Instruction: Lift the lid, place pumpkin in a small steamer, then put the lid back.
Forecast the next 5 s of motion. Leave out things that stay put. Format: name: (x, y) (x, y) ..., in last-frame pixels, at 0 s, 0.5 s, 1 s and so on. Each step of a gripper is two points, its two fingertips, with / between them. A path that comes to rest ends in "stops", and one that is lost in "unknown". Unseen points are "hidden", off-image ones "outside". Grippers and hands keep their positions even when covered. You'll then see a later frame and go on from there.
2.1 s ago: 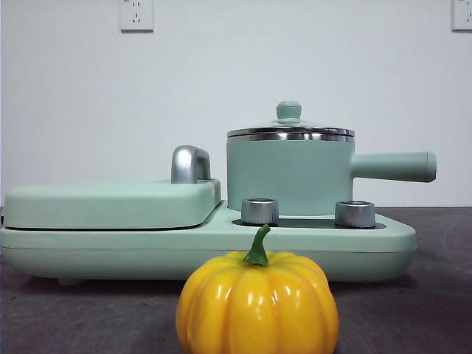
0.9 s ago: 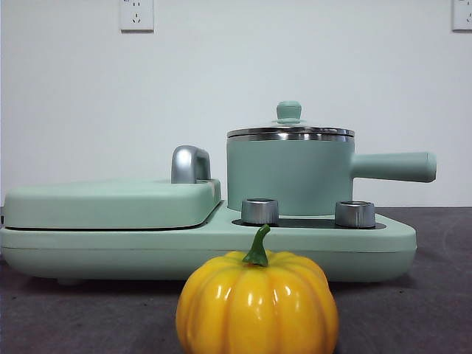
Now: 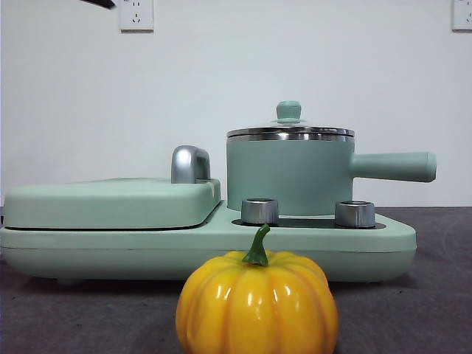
glass lid with green knob: (291, 126) (291, 126) (291, 126) (291, 126) (291, 126) (291, 126) (292, 107) (240, 41) (162, 31) (114, 35) (103, 36)
left gripper: (114, 7)/(158, 0) (175, 43)/(224, 1) (220, 92)/(274, 66) (262, 113)/(319, 95) (275, 119)/(311, 112) (279, 119)/(305, 116) (280, 96)/(304, 93) (228, 28)/(251, 23) (151, 17)/(174, 13) (105, 21)/(127, 20) (94, 21)/(117, 22)
right gripper: outside outside outside outside outside outside outside outside (365, 0)/(434, 55) (309, 31)/(392, 95) (225, 120)/(331, 169)

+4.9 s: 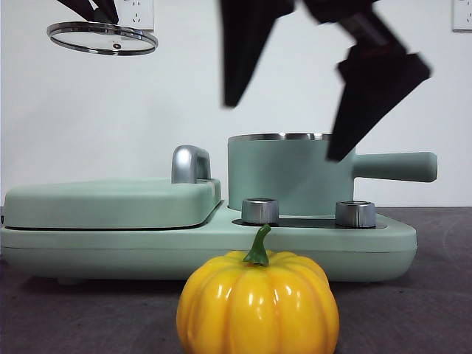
small yellow pumpkin: (257, 304) (257, 304) (257, 304) (257, 304) (259, 304) (262, 268) (232, 126) (286, 90) (307, 94) (299, 137) (293, 165)
right gripper: (230, 105)/(333, 159) (192, 225)/(313, 237) (186, 290)/(304, 277) (182, 337)/(299, 308) (195, 353)/(302, 330) (202, 316)/(304, 288) (177, 140)/(273, 148) (246, 101)/(319, 109) (273, 103)/(335, 110) (267, 148)/(324, 152) (263, 175)/(318, 177)

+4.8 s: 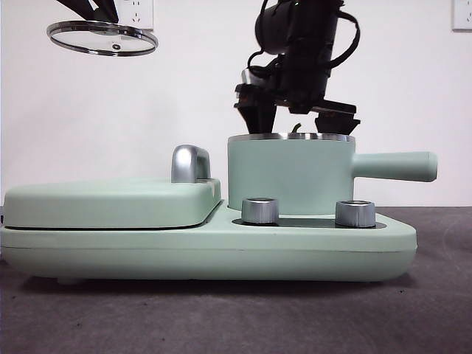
glass lid with green knob: (103, 36) (103, 36) (103, 36) (103, 36) (103, 36) (103, 36) (113, 36) (147, 33) (203, 39) (264, 55) (297, 74)
small yellow pumpkin: (294, 159) (291, 173) hidden hidden hidden hidden hidden hidden hidden hidden hidden
left gripper: (94, 21)/(117, 22) (94, 21)/(117, 22) (94, 21)/(117, 22) (94, 21)/(117, 22) (94, 21)/(117, 22) (94, 21)/(117, 22) (104, 20)/(127, 20) (137, 16)/(160, 14) (191, 21)/(215, 17) (251, 37)/(276, 31) (283, 58)/(309, 52)
right gripper: (264, 170)/(319, 172) (260, 184)/(315, 184) (259, 185)/(314, 186) (254, 183)/(314, 185) (247, 148)/(307, 153) (269, 85)/(333, 96) (294, 41)/(361, 58) outside outside outside outside

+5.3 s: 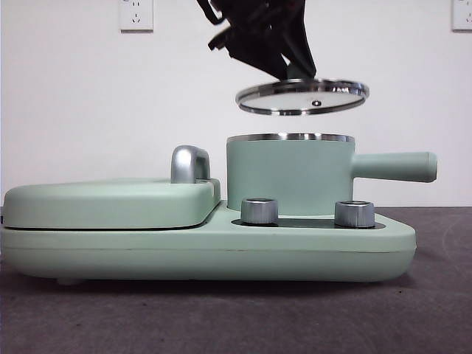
glass lid with green knob: (302, 94) (290, 120) (292, 121) (295, 121) (293, 124) stops
left gripper: (288, 80)/(314, 75) (279, 112)/(303, 108) (280, 113)/(304, 109) (283, 113)/(306, 109) (281, 116)/(305, 113) (279, 117)/(302, 114) (277, 118)/(304, 115) (267, 104)/(302, 96) (238, 54)/(290, 27) outside outside

